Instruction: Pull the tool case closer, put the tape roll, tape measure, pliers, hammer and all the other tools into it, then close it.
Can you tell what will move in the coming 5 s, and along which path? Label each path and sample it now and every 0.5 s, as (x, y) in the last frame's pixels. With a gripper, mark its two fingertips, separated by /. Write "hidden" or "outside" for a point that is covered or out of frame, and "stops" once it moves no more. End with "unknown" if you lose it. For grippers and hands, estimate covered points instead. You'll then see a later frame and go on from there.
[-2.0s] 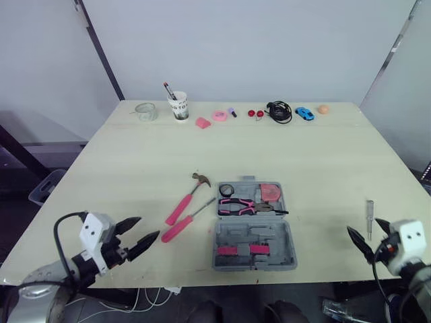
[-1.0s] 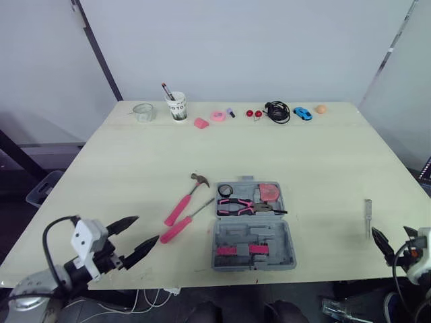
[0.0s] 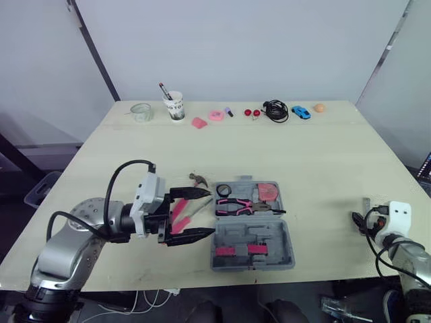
clear tester screwdriver: (368, 217) (365, 215) (358, 208) (326, 204) (271, 210) (246, 219) (240, 225) stops
left gripper: (211, 193)/(215, 230) (216, 192)/(219, 230) (214, 191)/(217, 229) (206, 193)/(208, 229) (193, 197)/(194, 232) (187, 201)/(188, 234) (185, 202)/(186, 236) (184, 204)/(185, 238) stops
right gripper: (352, 213)/(377, 212) (359, 211)/(369, 210) (354, 207)/(359, 205) (322, 205)/(327, 201) (268, 213)/(271, 206) (246, 220)/(247, 216) (239, 227)/(240, 223) (237, 231)/(238, 224) (236, 233)/(238, 223) (236, 219)/(237, 215) (238, 225)/(239, 222)

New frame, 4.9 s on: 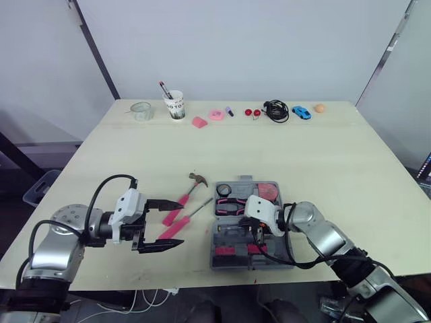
left gripper: (184, 207)/(185, 241) (182, 210)/(183, 244) (175, 206)/(184, 234) (148, 213)/(166, 232) (122, 229)/(146, 243) (116, 234)/(141, 247) (137, 215)/(160, 230) (164, 190)/(186, 201) (183, 186)/(200, 195) (195, 183)/(207, 190) (198, 181)/(205, 185)
right gripper: (238, 225)/(239, 221) (238, 225)/(239, 223) (256, 203)/(258, 197) (313, 214)/(325, 206) (354, 239)/(378, 229) (363, 250)/(387, 239) (340, 239)/(360, 221) (310, 228)/(325, 202) (307, 226)/(322, 201) (305, 225)/(319, 200) (302, 226)/(315, 199)

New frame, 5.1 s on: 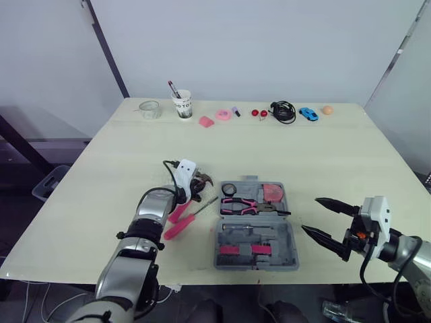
pink-handled claw hammer: (189, 198) (179, 201) (165, 205) (149, 209) (189, 212) (230, 222) (254, 231) (259, 232) (257, 235) (255, 238) (255, 238)
left gripper: (199, 181)/(205, 184) (191, 183)/(195, 186) (179, 186)/(183, 189) (172, 190)/(176, 194) (217, 199)/(220, 206) (257, 219)/(259, 224) (276, 232)/(276, 237) (280, 233)/(280, 238) (279, 226)/(280, 236) (277, 217)/(279, 233) (266, 222)/(268, 233)
right gripper: (301, 226)/(315, 199) (298, 228)/(309, 199) (295, 230)/(303, 199) (288, 225)/(296, 192) (295, 230)/(304, 198) (304, 237)/(313, 205) (311, 243)/(321, 211) (313, 244)/(323, 213) (314, 245)/(323, 213) (313, 245)/(323, 214) (310, 242)/(320, 210)

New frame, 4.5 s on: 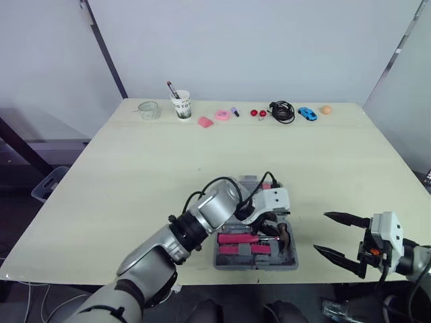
left gripper: (277, 217)/(279, 233) (266, 222)/(268, 233) (255, 228)/(257, 233) (251, 223)/(252, 226) (249, 214)/(250, 217) (186, 210)/(199, 219) (135, 219)/(157, 231) (134, 217)/(156, 231) (167, 211)/(183, 228) (187, 212)/(202, 228) (192, 214)/(204, 225)
right gripper: (313, 245)/(323, 214) (310, 242)/(320, 210) (307, 238)/(316, 207) (307, 235)/(317, 205) (307, 231)/(319, 204) (326, 237)/(342, 216) (343, 245)/(363, 227) (342, 247)/(359, 225) (321, 244)/(329, 212) (309, 245)/(313, 209) (303, 243)/(308, 206)

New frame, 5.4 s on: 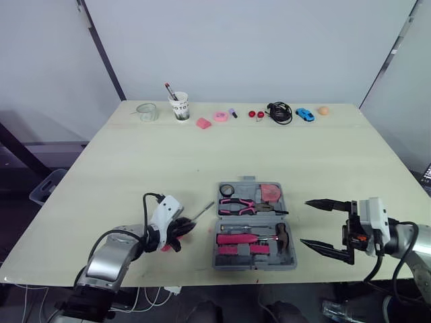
pink-handled screwdriver: (185, 228) (165, 221) (196, 236) (226, 251) (247, 260) (252, 259) stops
left gripper: (191, 219)/(196, 223) (174, 211)/(178, 217) (204, 228)/(207, 235) (234, 246)/(235, 253) (254, 256)/(254, 264) (259, 256)/(260, 264) (261, 254)/(263, 267) (262, 250)/(265, 275) (260, 237)/(261, 251) (260, 252)/(260, 256) (256, 256)/(256, 260)
right gripper: (300, 240)/(304, 203) (298, 237)/(301, 199) (302, 243)/(305, 204) (307, 248)/(309, 210) (313, 255)/(314, 217) (317, 263)/(318, 224) (317, 265)/(319, 226) (317, 264)/(318, 225) (318, 264)/(319, 226) (315, 261)/(317, 224) (313, 258)/(317, 222)

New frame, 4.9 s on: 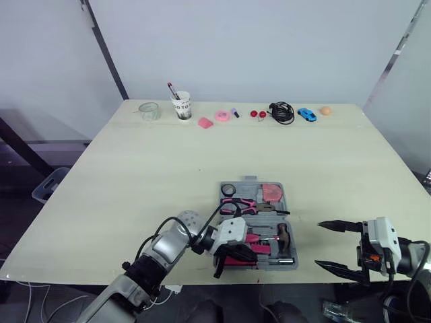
left gripper: (257, 257)/(257, 261) (252, 250)/(253, 254) (201, 214)/(206, 221) (138, 238)/(160, 252) (158, 221)/(178, 238) (188, 214)/(197, 226) (210, 224)/(211, 227) (215, 221)/(215, 225) (218, 219)/(218, 221) stops
right gripper: (315, 261)/(317, 224) (309, 248)/(317, 215) (323, 239)/(338, 216) (345, 261)/(365, 244) (329, 245)/(347, 226) (302, 226)/(312, 210) (288, 221)/(288, 219) (287, 221)/(287, 219) (288, 223)/(288, 221) (282, 219)/(282, 218) (281, 219)/(281, 217)

